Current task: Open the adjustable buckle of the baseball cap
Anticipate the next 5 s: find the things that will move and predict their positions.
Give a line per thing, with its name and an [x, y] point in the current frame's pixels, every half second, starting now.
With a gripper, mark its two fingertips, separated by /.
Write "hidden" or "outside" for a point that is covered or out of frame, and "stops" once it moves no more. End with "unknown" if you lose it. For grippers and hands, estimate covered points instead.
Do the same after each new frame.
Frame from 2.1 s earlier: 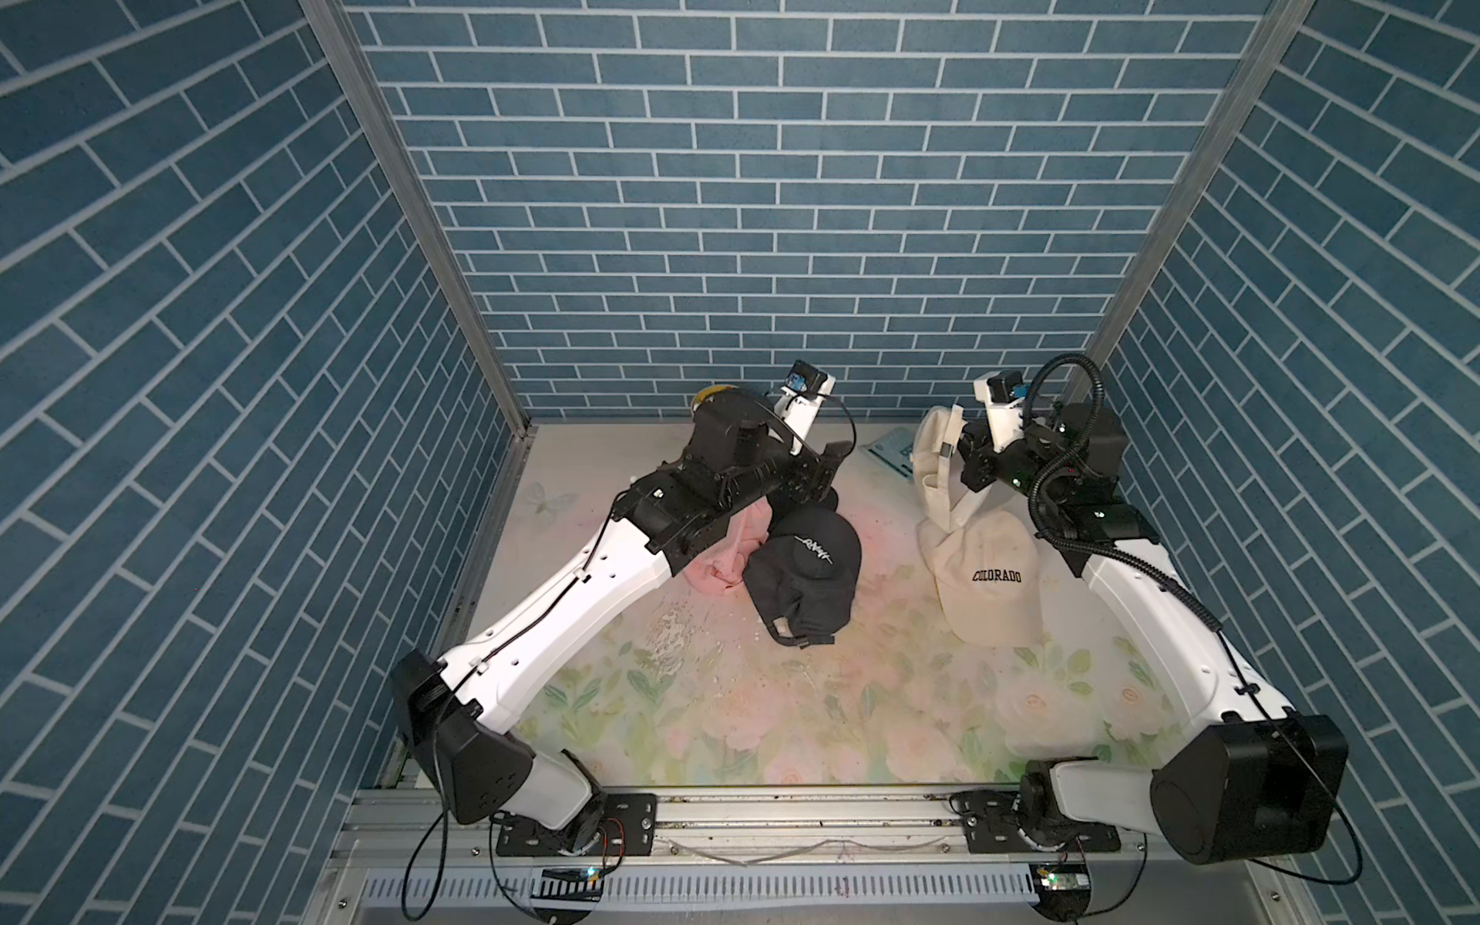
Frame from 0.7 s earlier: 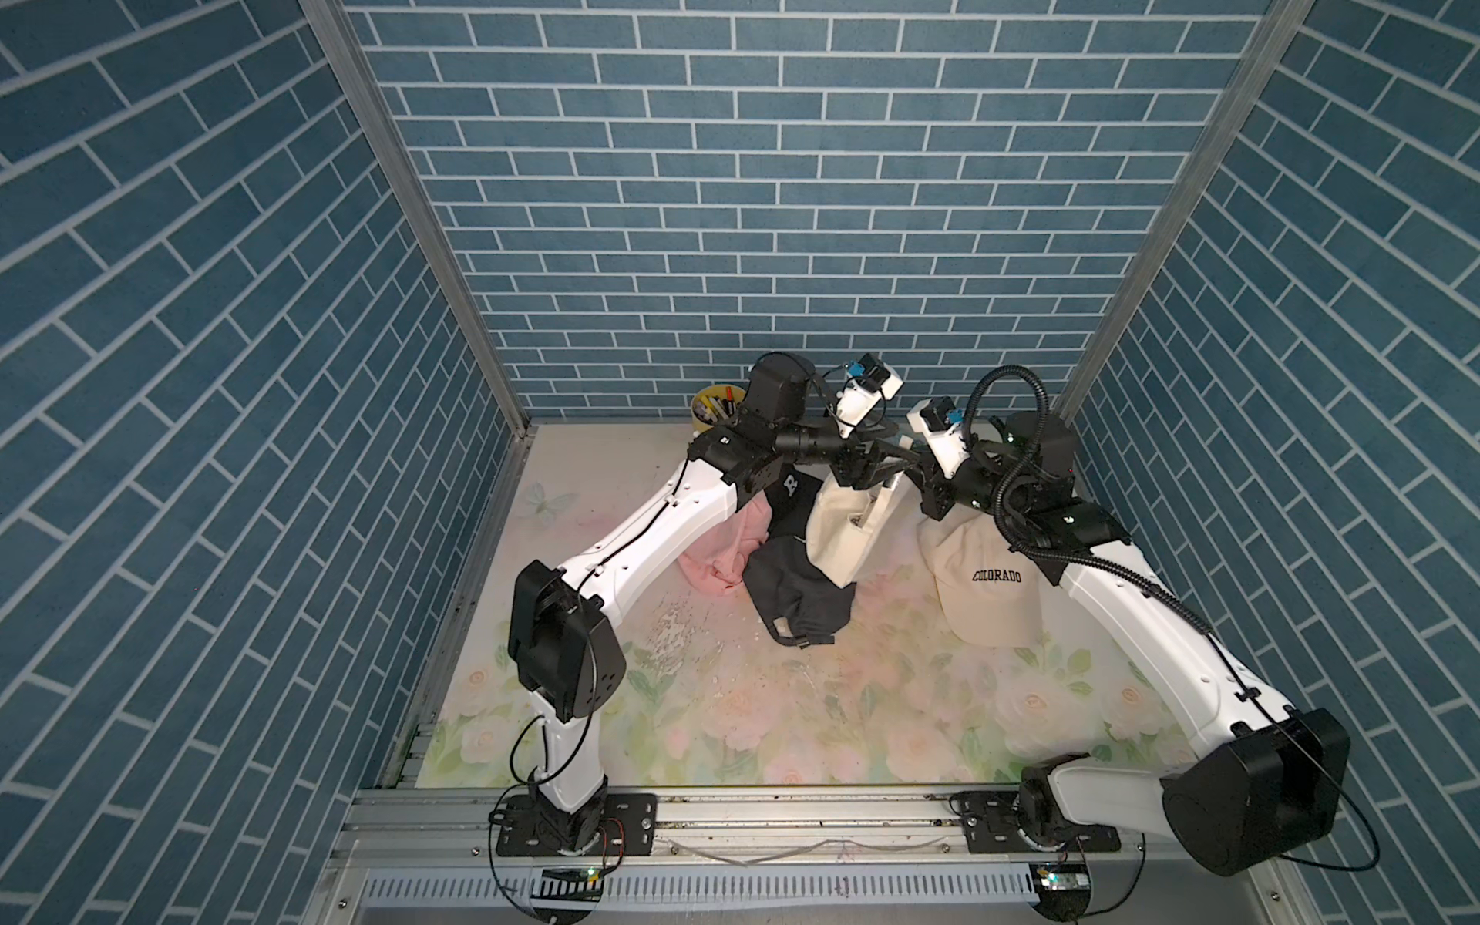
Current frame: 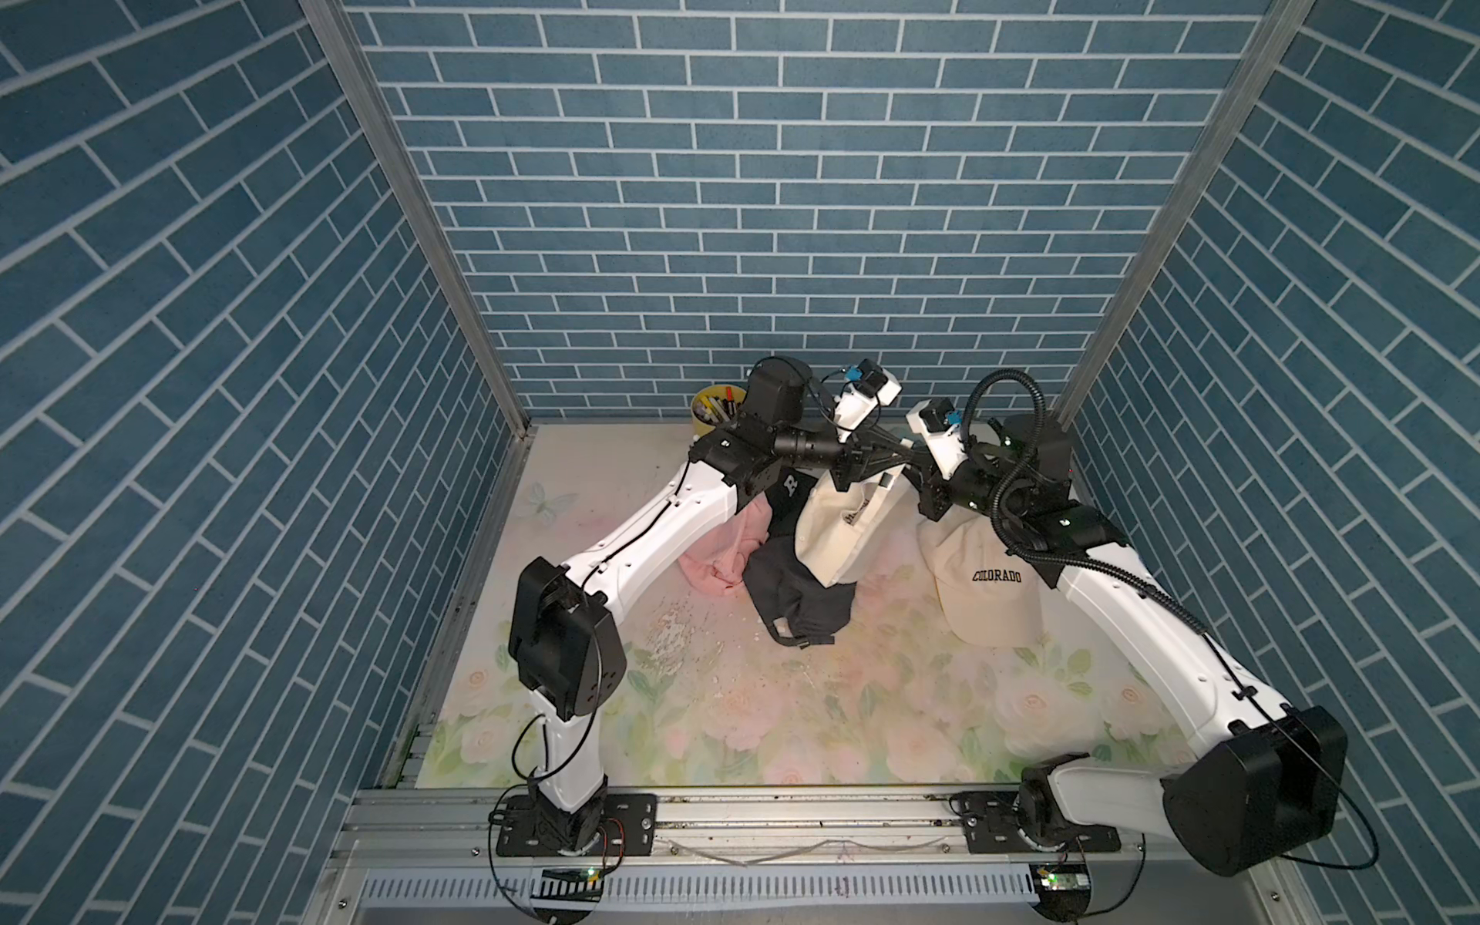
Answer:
cream Colorado cap: [846, 523] [837, 525] [872, 509] [880, 471] [902, 449] [895, 458] [900, 467] [898, 475] [896, 484] stops
robot's left gripper: [909, 450]/[912, 455] [903, 454]/[903, 456] [893, 450]/[894, 452] [847, 406]/[881, 437] [846, 410]/[893, 440] [861, 419]/[909, 444] [879, 421]/[896, 429] [886, 420]/[887, 421] [891, 415]/[892, 416] [899, 411]/[900, 411] [902, 419]/[903, 420]
robot's right gripper: [889, 457]/[890, 456] [888, 460]/[889, 459] [906, 456]/[907, 456] [917, 417]/[918, 417] [922, 412]/[923, 412] [919, 419]/[920, 419] [918, 422]/[919, 422] [910, 438]/[918, 439] [904, 440]/[923, 429] [907, 440]/[925, 429] [916, 424]/[922, 420]

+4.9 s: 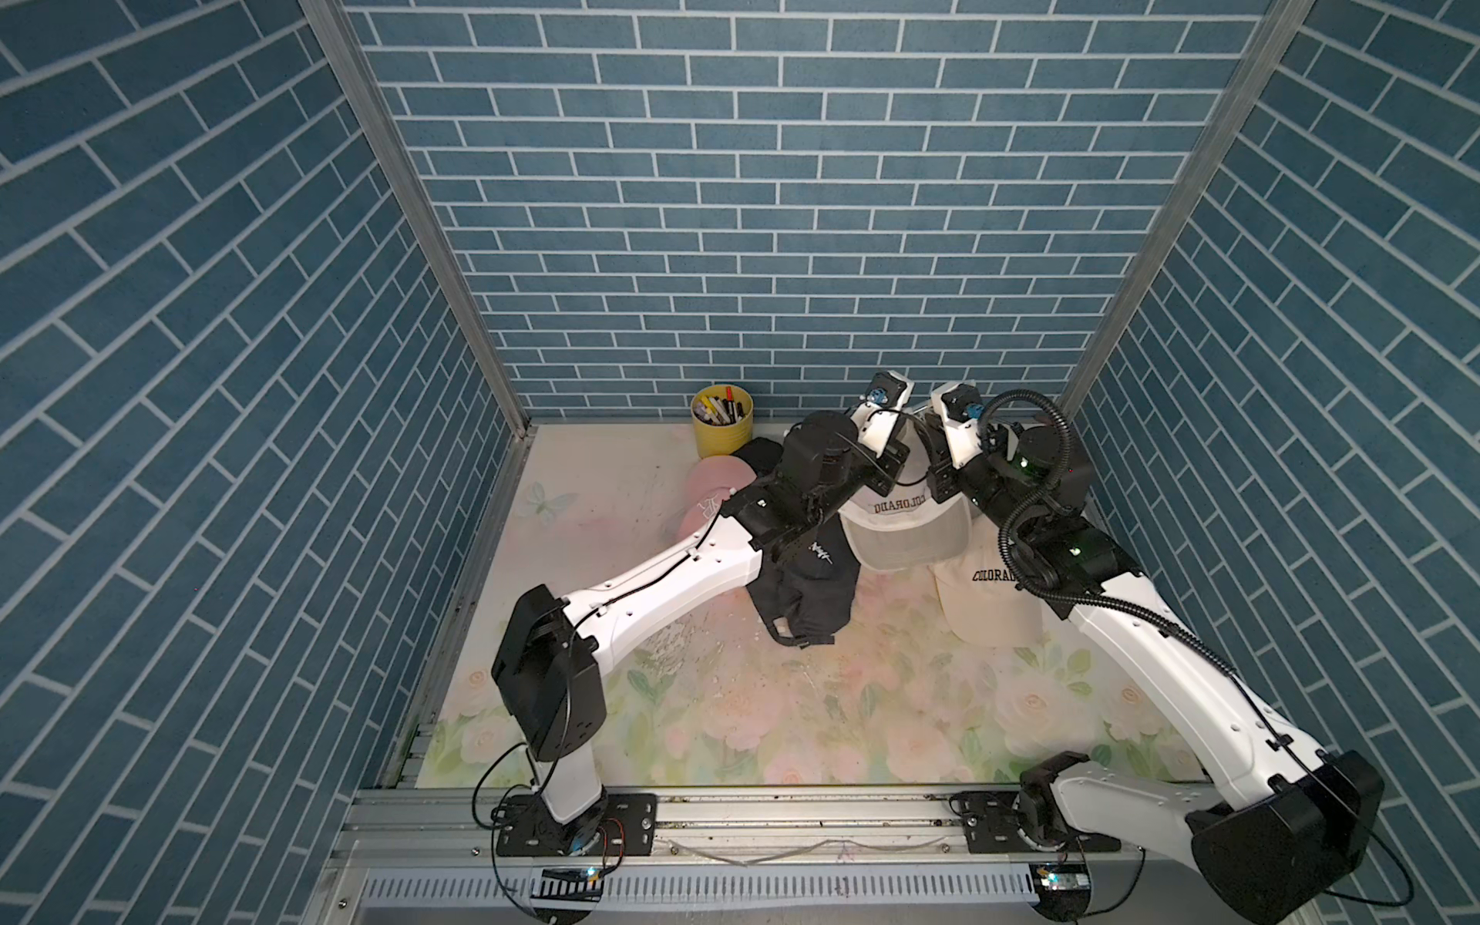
cream Colorado cap: [904, 497] [897, 479] [897, 495] [910, 484] [924, 461] [918, 452] [913, 458] [924, 461] [939, 465] [951, 492] [941, 523]
robot's left gripper: [902, 418]/[902, 419] [906, 421]/[907, 422] [905, 423]/[906, 424] [892, 455]/[893, 456] [822, 429]/[860, 447] [837, 455]/[881, 478] [889, 498]/[931, 531] [919, 489]/[961, 520] [920, 481]/[963, 508] [924, 499]/[926, 500] [909, 535]/[911, 536]
robot's right gripper: [916, 424]/[924, 418] [912, 427]/[926, 419] [922, 418]/[923, 417] [933, 411]/[935, 410] [945, 389]/[947, 388] [943, 394]/[945, 394] [954, 386]/[956, 387] [962, 387]/[964, 387] [959, 386]/[962, 386] [938, 389]/[973, 393] [958, 395]/[1034, 396]

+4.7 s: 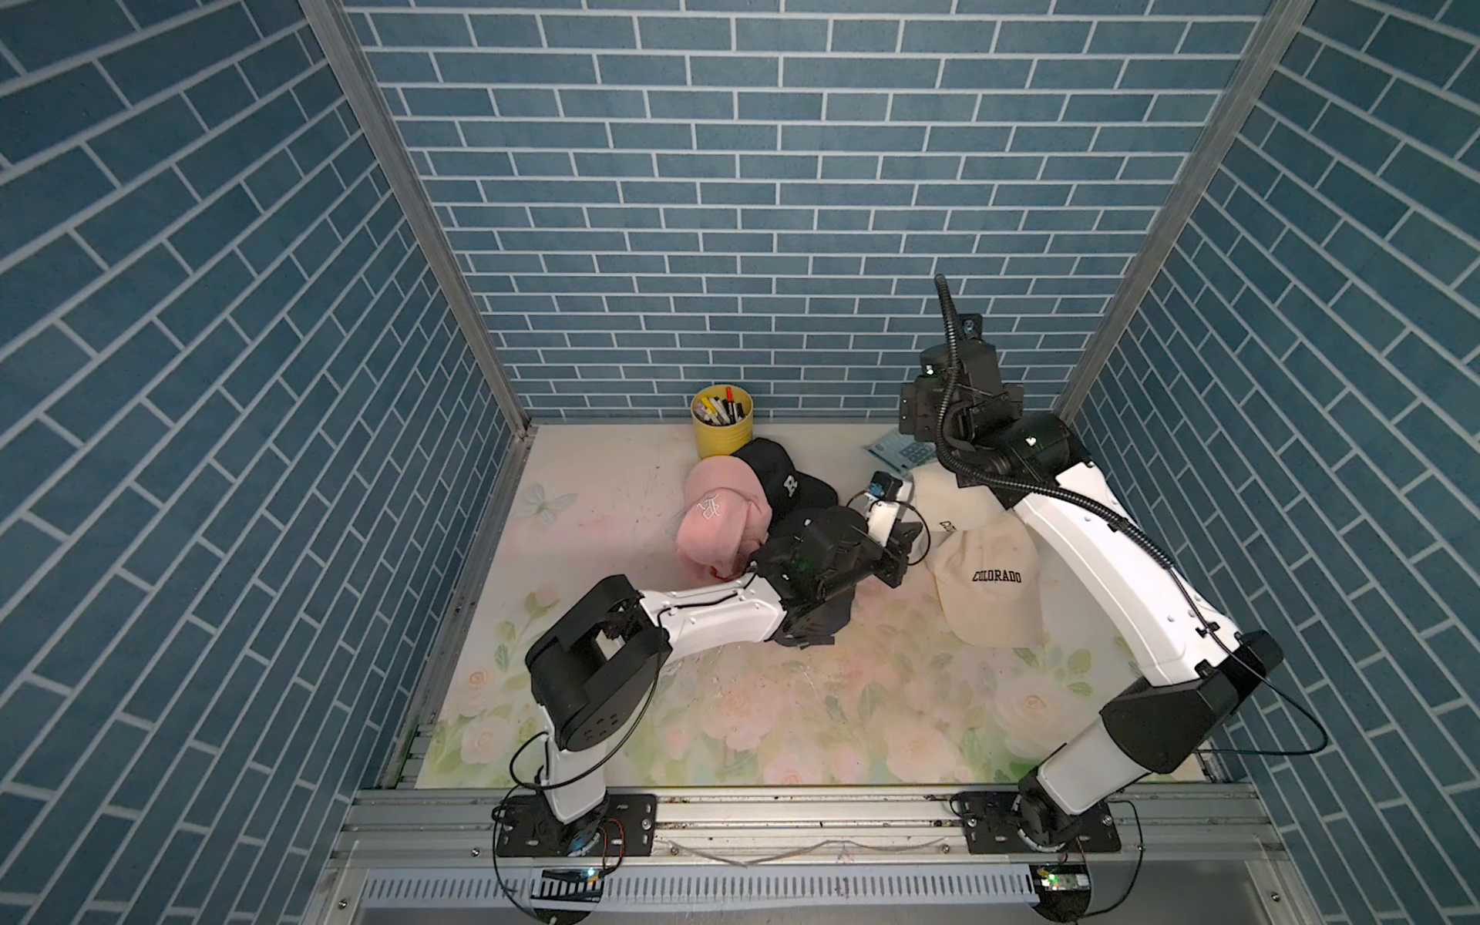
cream Colorado cap: [953, 513] [931, 532] [933, 551] [953, 564] [961, 568] [966, 580] stops
beige Colorado cap: [985, 571] [985, 571] [1003, 583] [1036, 592] [1043, 594] [1065, 596] stops
robot's left gripper: [917, 524]/[918, 525] [900, 538]/[902, 538] [899, 556]/[900, 556] [927, 575]/[935, 569] [911, 565]/[944, 560] [916, 594]/[946, 599] [908, 599]/[950, 607] [888, 571]/[944, 594] [766, 501]/[818, 506] [745, 504]/[783, 506] [776, 559]/[794, 563]
robot's right gripper: [922, 392]/[995, 393] [979, 404]/[1057, 407] [991, 432]/[1069, 435] [1018, 466]/[1101, 475] [1006, 476]/[1086, 481] [993, 481]/[1069, 484] [999, 489]/[1075, 492] [994, 478]/[1067, 482] [906, 500]/[956, 499] [851, 533]/[891, 531] [847, 499]/[875, 498]

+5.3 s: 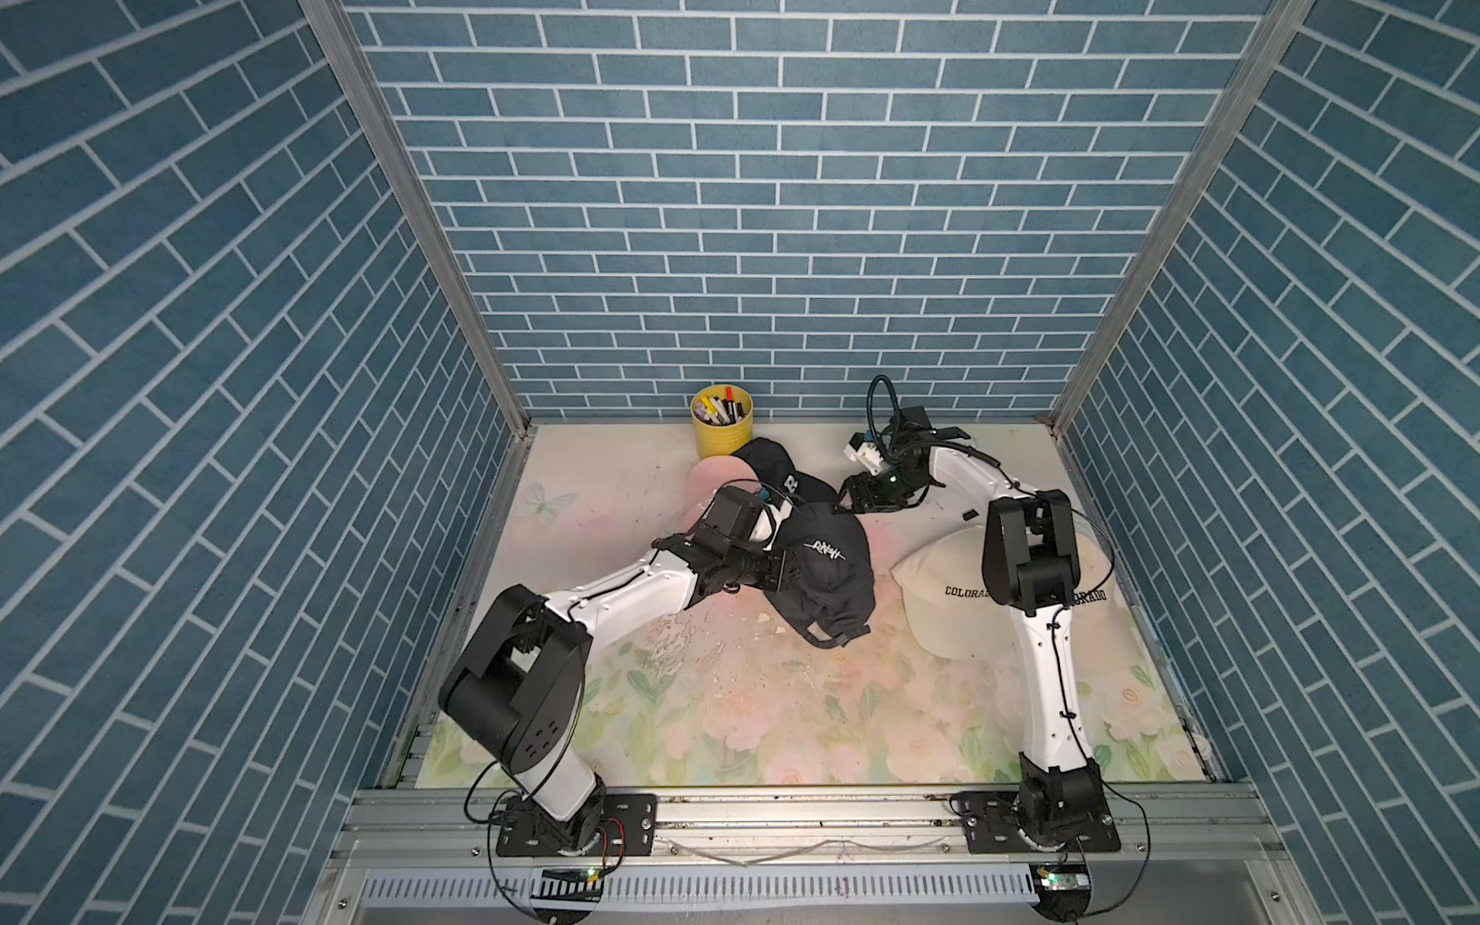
robot's left gripper: [787, 566]/[804, 570] [791, 568]/[808, 573] [788, 580]/[804, 585] [768, 547]/[793, 555] [761, 600]/[788, 613] [748, 584]/[778, 592] [740, 583]/[770, 590] [755, 583]/[783, 592] [763, 578]/[790, 588] [763, 551]/[793, 567] [780, 544]/[811, 568]
robot's right gripper: [832, 511]/[857, 510] [828, 530]/[839, 531] [833, 543]/[833, 543] [840, 539]/[850, 542] [840, 654]/[857, 646] [854, 741]/[870, 728] [853, 727]/[871, 718] [829, 566]/[857, 546] [829, 565]/[845, 550] [838, 553]/[838, 552] [842, 550]/[843, 550]

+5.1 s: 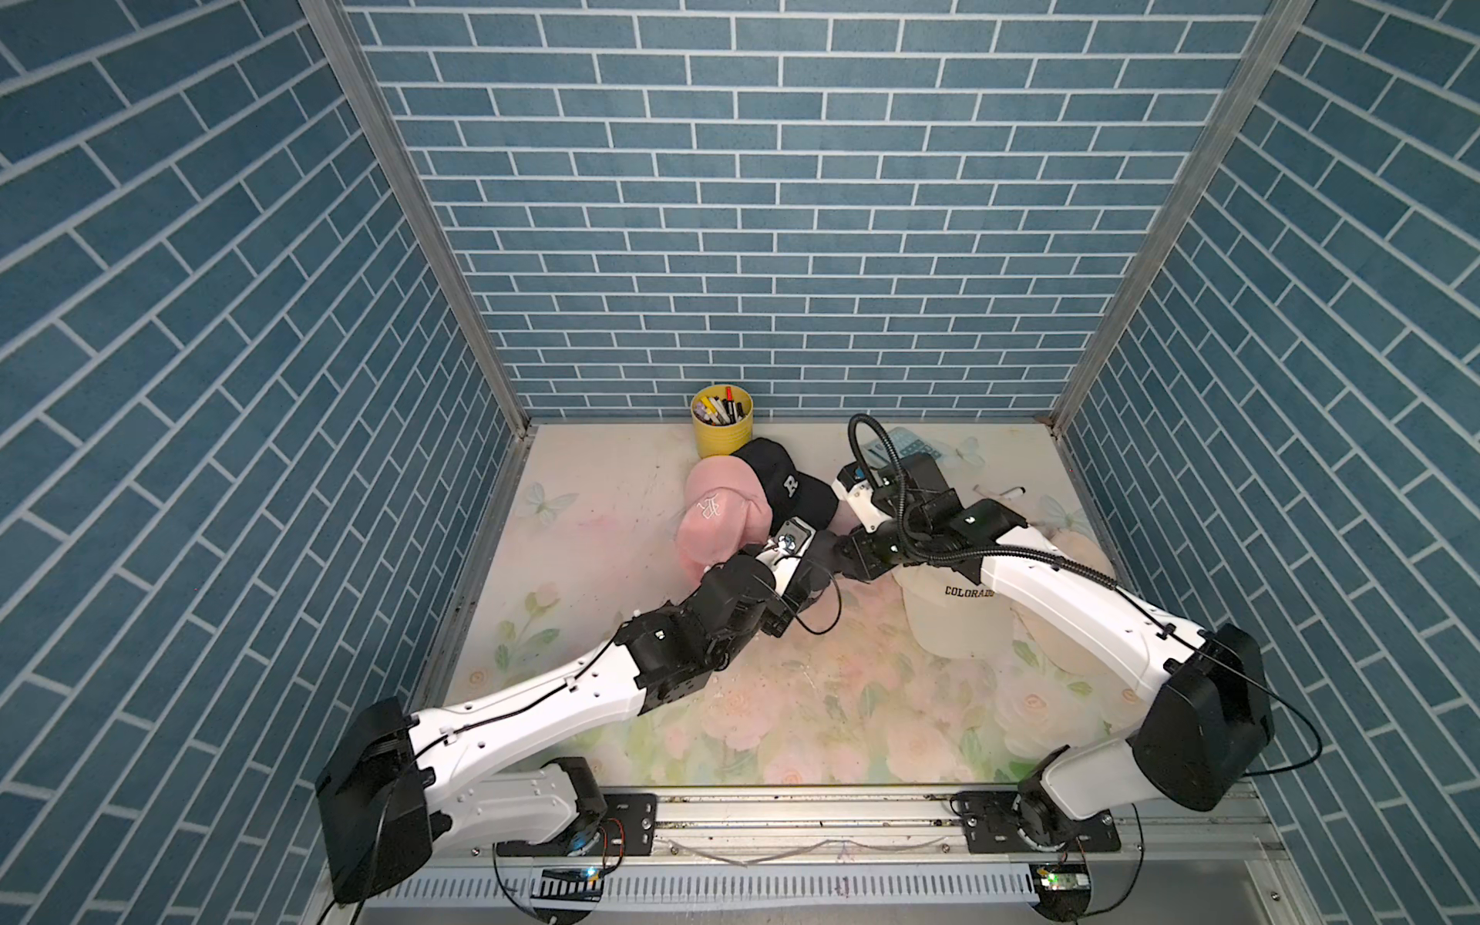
dark grey cap: [800, 569] [803, 557] [816, 534] [800, 511] [798, 499] [796, 504] [809, 504] [796, 538] [819, 499] [826, 511] [826, 513]
robot's left gripper: [778, 548]/[809, 572] [796, 556]/[832, 586] [832, 561]/[866, 597] [791, 523]/[828, 552] [793, 531]/[826, 565] [789, 511]/[818, 537] [797, 500]/[801, 504] [801, 484]/[806, 489] [811, 450]/[816, 454] [816, 455]/[822, 458] [828, 461]/[833, 464]
robot's right gripper: [843, 550]/[844, 549] [850, 530]/[851, 529] [848, 503]/[849, 503] [838, 490]/[839, 490] [832, 481]/[833, 481] [828, 488]/[828, 488] [831, 482]/[831, 483] [854, 487]/[874, 486] [823, 517]/[845, 496] [831, 460]/[857, 445] [835, 457]/[849, 449]

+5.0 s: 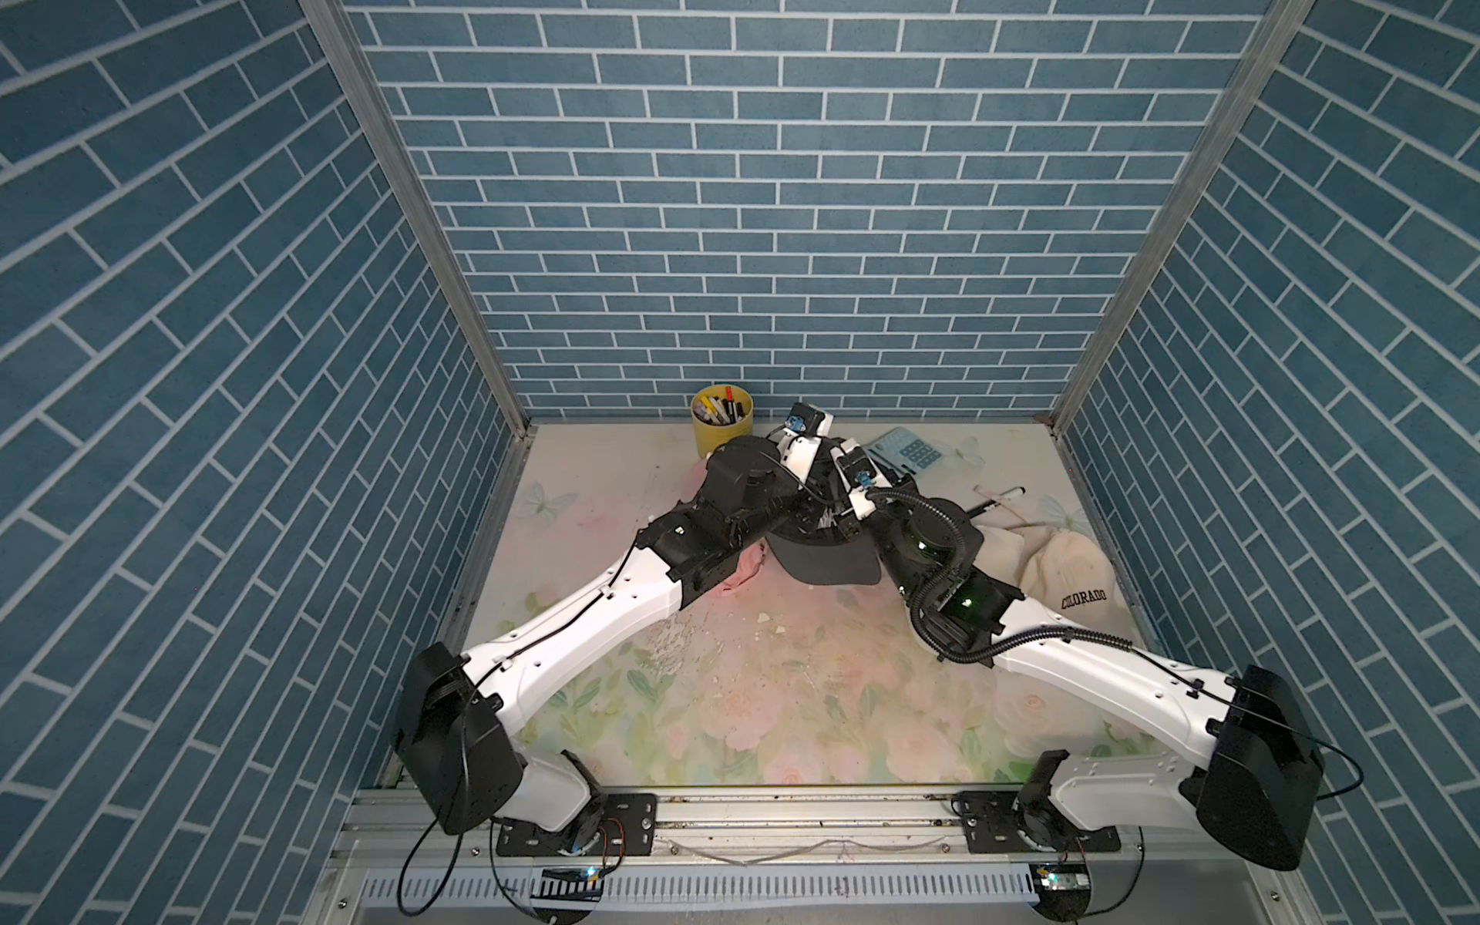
dark grey cap: [826, 513] [833, 515] [855, 525] [851, 549] [855, 567] [857, 571] [859, 564] [873, 553] [882, 537] stops
robot's left gripper: [828, 461]/[833, 464] [831, 463]/[846, 474] [795, 457]/[832, 482] [806, 453]/[836, 491] [846, 459]/[856, 501] [862, 487]/[865, 517] [863, 498]/[864, 499] [850, 490]/[851, 492] [818, 441]/[850, 493] [830, 448]/[863, 492] [857, 470]/[871, 488]
robot's right gripper: [835, 457]/[849, 449] [842, 451]/[843, 451] [861, 456]/[863, 455] [861, 474]/[862, 473] [854, 500]/[855, 499] [851, 505]/[852, 504] [863, 491]/[864, 491] [889, 481]/[891, 481] [893, 465]/[894, 465] [889, 445]/[890, 445] [881, 446]/[882, 445]

